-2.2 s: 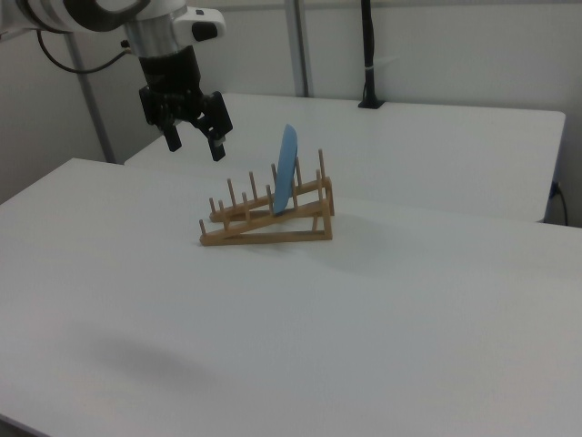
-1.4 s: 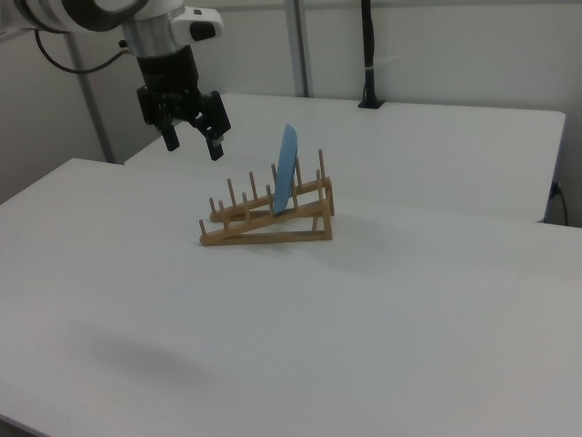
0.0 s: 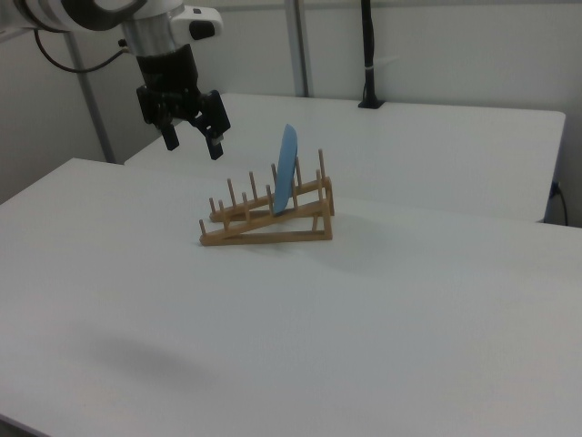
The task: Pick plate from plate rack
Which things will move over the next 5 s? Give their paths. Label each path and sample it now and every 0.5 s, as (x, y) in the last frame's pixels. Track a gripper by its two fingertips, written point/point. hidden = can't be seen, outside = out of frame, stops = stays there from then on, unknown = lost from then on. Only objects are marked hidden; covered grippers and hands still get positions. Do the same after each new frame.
gripper: (218, 156)/(178, 149) (217, 156)/(176, 148) (216, 156)/(176, 149) (213, 158)/(168, 155) (229, 163)/(178, 170) (236, 152)/(187, 165) (259, 135)/(215, 146) (282, 128)/(243, 123) (292, 130)/(256, 124) (288, 142)/(256, 137) (293, 150)/(264, 146)

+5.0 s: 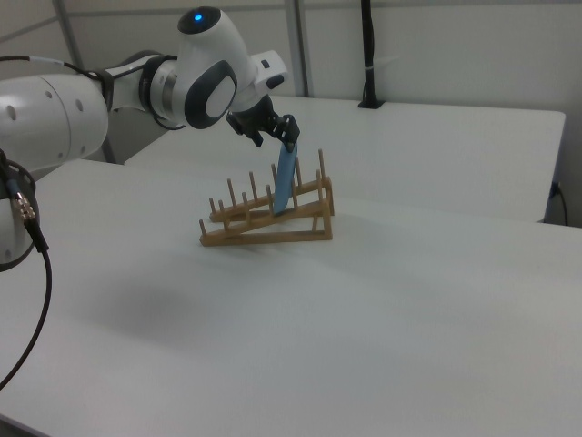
blue plate: (286, 169) (278, 159) (271, 148) (262, 142) (245, 151) (230, 174) (220, 216) (209, 258) (209, 276) (211, 290) (212, 304)
wooden plate rack: (274, 208) (268, 207) (262, 206) (257, 205) stops
gripper: (293, 149)/(263, 145) (282, 154)/(275, 153) (279, 150)/(276, 150) (274, 131)/(271, 130) (267, 123)/(264, 123) (245, 150)/(241, 149) (238, 188)/(234, 187) (237, 245)/(233, 244) (253, 278)/(249, 277) (247, 278)/(243, 276) (244, 303)/(241, 301)

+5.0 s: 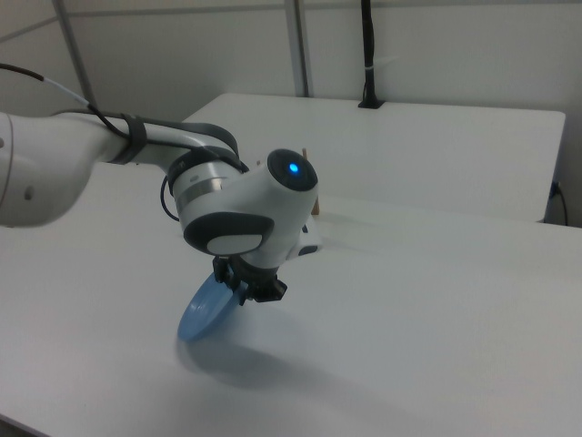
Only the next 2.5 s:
blue plate: (212, 303) (212, 308) (213, 313) (214, 318) stops
gripper: (244, 302)/(241, 300) (253, 314)/(249, 312) (254, 325)/(250, 323) (270, 335)/(243, 321) (276, 275)/(232, 250) (253, 207)/(215, 184)

